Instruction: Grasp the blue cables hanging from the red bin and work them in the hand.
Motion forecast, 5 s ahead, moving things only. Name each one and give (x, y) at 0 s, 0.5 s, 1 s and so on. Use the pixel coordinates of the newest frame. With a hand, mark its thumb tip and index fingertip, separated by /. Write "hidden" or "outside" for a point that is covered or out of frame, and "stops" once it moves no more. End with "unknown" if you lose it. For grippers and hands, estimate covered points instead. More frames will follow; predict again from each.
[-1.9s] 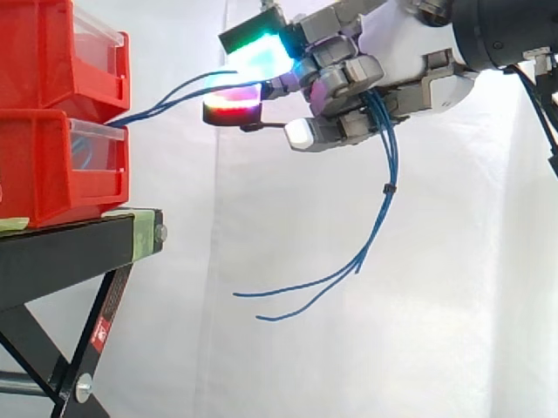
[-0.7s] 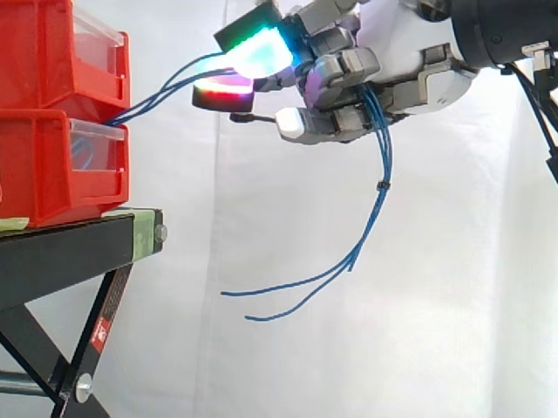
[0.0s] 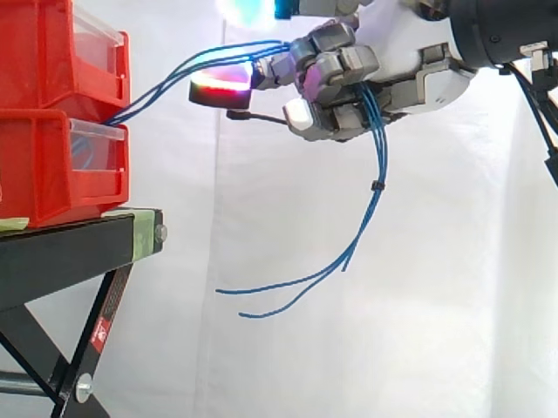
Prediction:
blue cable bundle: (283, 159) (288, 159) (292, 159) (293, 159) (294, 159) (294, 160) (295, 159) (296, 159) (296, 159) (293, 158) (290, 157)
five-fingered robot hand: (225, 9)/(199, 68) (225, 10)/(199, 67) (225, 12)/(199, 66) (224, 31)/(199, 66) (223, 42)/(199, 67) (227, 57)/(199, 66) (224, 54)/(198, 64) (224, 44)/(198, 64) (223, 42)/(198, 64) (222, 48)/(196, 63) (223, 53)/(195, 61)

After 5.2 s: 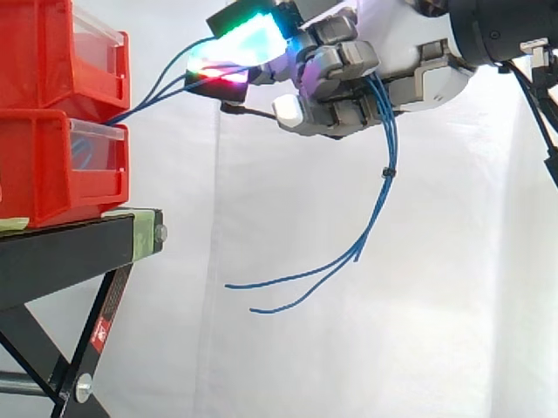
blue cable bundle: (289, 156) (284, 152) (283, 148) (284, 148) (282, 140) (279, 132) (277, 134) stops
five-fingered robot hand: (223, 54)/(194, 60) (221, 45)/(192, 48) (221, 17)/(191, 39) (221, 4)/(192, 36) (225, 3)/(200, 21) (231, 0)/(210, 3) (231, 0)/(210, 4) (232, 0)/(211, 3) (234, 0)/(213, 3) (234, 0)/(214, 5) (235, 0)/(215, 7)

